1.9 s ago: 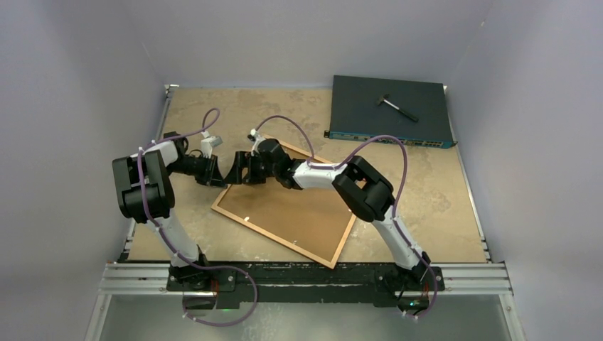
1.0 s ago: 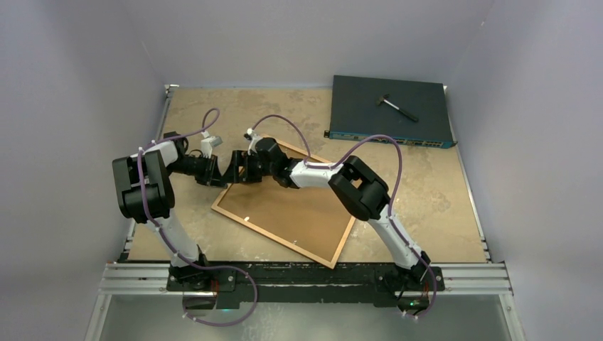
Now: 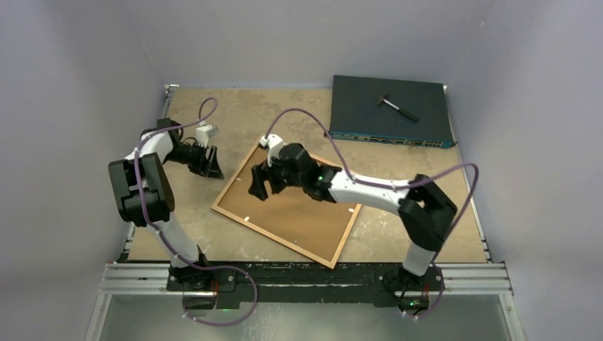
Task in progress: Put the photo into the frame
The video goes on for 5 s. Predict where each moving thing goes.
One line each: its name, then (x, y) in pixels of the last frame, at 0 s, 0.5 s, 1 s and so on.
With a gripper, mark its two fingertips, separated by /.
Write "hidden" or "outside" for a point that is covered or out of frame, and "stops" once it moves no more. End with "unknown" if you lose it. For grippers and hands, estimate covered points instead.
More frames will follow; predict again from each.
wooden picture frame: (294, 195) (294, 195) (295, 196) (295, 196) (285, 188) (282, 186) (278, 184) (273, 180) (268, 174) (266, 171) (264, 160)
robot's left gripper: (216, 173)/(224, 177) (182, 154)/(203, 162) (183, 158)/(204, 170) (213, 186)/(220, 214) (225, 188)/(224, 213) (229, 190)/(229, 203) (230, 188)/(230, 194) (228, 180)/(228, 186) (225, 176)/(225, 182) (225, 176)/(225, 181) (220, 151)/(221, 174)
robot's right gripper: (249, 192)/(265, 179) (273, 244)/(285, 229) (275, 240)/(278, 236) (267, 230)/(267, 230) (257, 217)/(257, 217) (259, 213)/(260, 213) (255, 212)/(258, 209) (253, 206)/(267, 175) (267, 212)/(276, 181) (270, 201)/(272, 190) (266, 192)/(268, 185)

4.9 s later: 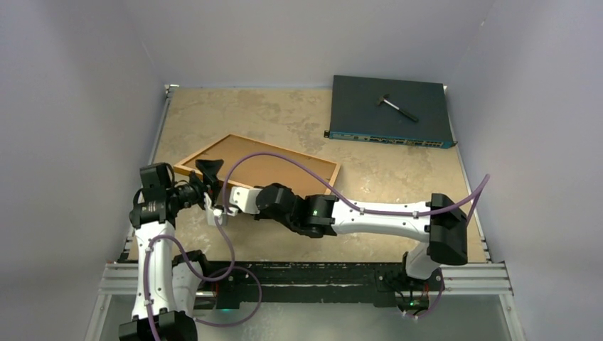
wooden picture frame: (265, 170) (263, 131) (296, 96) (273, 117) (270, 141) (273, 163) (273, 173) (271, 179) stops
robot's left gripper: (223, 162)/(223, 181) (197, 120)/(213, 148) (186, 113)/(213, 134) (191, 122)/(218, 139) (193, 125)/(219, 139) (190, 137)/(215, 148) (193, 159)/(217, 168) (192, 158)/(217, 167) (194, 161)/(219, 168) (203, 171)/(227, 175) (206, 158)/(230, 161)
robot's right gripper: (268, 196)/(269, 190) (257, 143)/(260, 137) (296, 83)/(301, 82) (281, 91)/(285, 92) (295, 122)/(299, 123) (308, 155)/(311, 156) (309, 174)/(311, 176) (305, 171)/(322, 175) (333, 149)/(357, 152) (378, 146)/(405, 155) (397, 149)/(423, 159)

